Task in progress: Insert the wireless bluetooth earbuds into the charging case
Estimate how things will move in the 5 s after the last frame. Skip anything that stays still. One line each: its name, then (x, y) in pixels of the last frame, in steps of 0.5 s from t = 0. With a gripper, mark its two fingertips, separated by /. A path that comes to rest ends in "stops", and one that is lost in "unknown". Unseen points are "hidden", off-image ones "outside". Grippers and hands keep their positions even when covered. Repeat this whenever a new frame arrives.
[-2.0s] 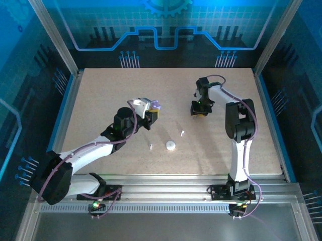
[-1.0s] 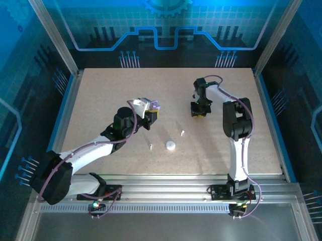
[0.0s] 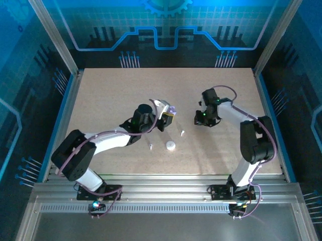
purple charging case: (171, 110) (177, 112) (182, 114) (186, 115) (186, 114) (186, 113) (186, 113) (186, 113) (185, 111) stops
robot's left gripper: (170, 114)/(173, 116) (180, 116)/(182, 118) (184, 118)/(186, 121) (185, 118)/(187, 120) (186, 116)/(188, 118) (186, 116)/(188, 118) (186, 115)/(188, 117) (186, 115)/(188, 117) (186, 113)/(188, 116) stops
robot's right gripper: (197, 123)/(199, 124) (197, 121)/(200, 122) (197, 113)/(200, 113) (192, 110)/(194, 110) (190, 110)/(192, 111) (189, 110)/(192, 111) (190, 111)/(192, 111) (190, 110)/(192, 111) (189, 109)/(191, 110) (189, 108)/(192, 109) (190, 105)/(195, 106)

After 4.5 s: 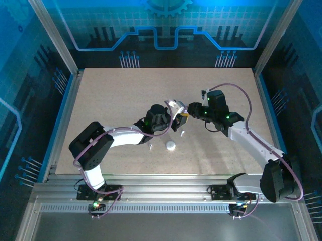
robot's right gripper: (189, 108)/(192, 109) (190, 105)/(195, 106) (196, 107)/(200, 108) (200, 103)/(203, 104) (195, 104)/(199, 106) (192, 104)/(195, 106) (192, 103)/(194, 104) (192, 103)/(196, 105) (192, 102)/(196, 104) (190, 103)/(193, 104) (192, 104)/(196, 106)

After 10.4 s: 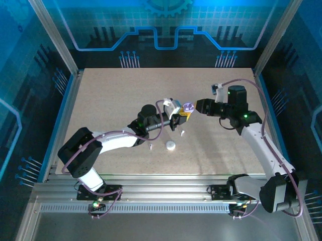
purple charging case: (188, 108) (188, 107) (188, 107) (188, 108) (187, 109) (187, 109) (186, 110) (186, 111) (186, 112) (187, 115) (187, 116)
purple earbud: (190, 108) (190, 107) (190, 107) (190, 108) (190, 109) (189, 109) (189, 110) (188, 111) (189, 112) (189, 115) (190, 116)
robot's left gripper: (188, 110)/(190, 113) (188, 110)/(189, 113) (188, 110)/(189, 113) (187, 111)/(189, 114) (187, 111)/(189, 114) (187, 112)/(188, 115) (186, 111)/(188, 114) (185, 113)/(187, 116) (186, 114)/(188, 117) (187, 117)/(188, 120) (187, 118)/(188, 121)
robot's right gripper: (195, 104)/(200, 105) (196, 104)/(202, 104) (194, 104)/(199, 104) (195, 105)/(200, 105) (199, 104)/(205, 102) (199, 105)/(204, 102) (199, 106)/(205, 102) (200, 106)/(206, 102) (197, 115)/(203, 104) (195, 121)/(198, 106) (190, 119)/(192, 105)

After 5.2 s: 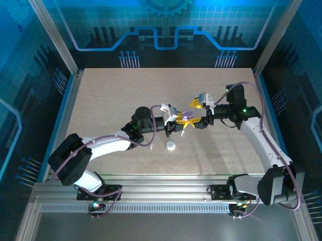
purple charging case: (187, 116) (188, 117) (188, 118) (187, 118) (187, 118) (187, 118) (189, 119) (193, 119) (201, 115) (208, 120) (209, 123)
robot's left gripper: (187, 118)/(188, 122) (188, 119)/(189, 122) (188, 118)/(189, 122) (188, 118)/(189, 122) (187, 119)/(188, 122) (187, 116)/(189, 124) (182, 114)/(187, 127) (171, 114)/(179, 127) (164, 116)/(174, 127) stops
robot's right gripper: (189, 120)/(189, 107) (190, 121)/(189, 112) (192, 124)/(192, 114) (190, 121)/(190, 115) (190, 119)/(190, 116) (190, 119)/(190, 117) (192, 118)/(192, 116) (196, 118)/(196, 117) (201, 116)/(203, 115) (209, 120)/(210, 119) (210, 122)/(211, 121)

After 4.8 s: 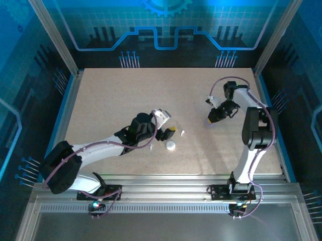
robot's left gripper: (164, 117)/(174, 128) (164, 117)/(174, 128) (164, 117)/(174, 127) (164, 116)/(174, 127) (156, 114)/(167, 123) (131, 114)/(145, 114) (120, 121)/(134, 118) (118, 124)/(132, 121) stops
robot's right gripper: (209, 121)/(211, 121) (210, 123)/(211, 122) (211, 123)/(214, 122) (212, 121)/(216, 119) (212, 114)/(218, 112) (187, 122)/(196, 119) (171, 143)/(182, 139) (165, 145)/(176, 141) (165, 146)/(175, 142) (166, 147)/(175, 143) (167, 143)/(175, 141)

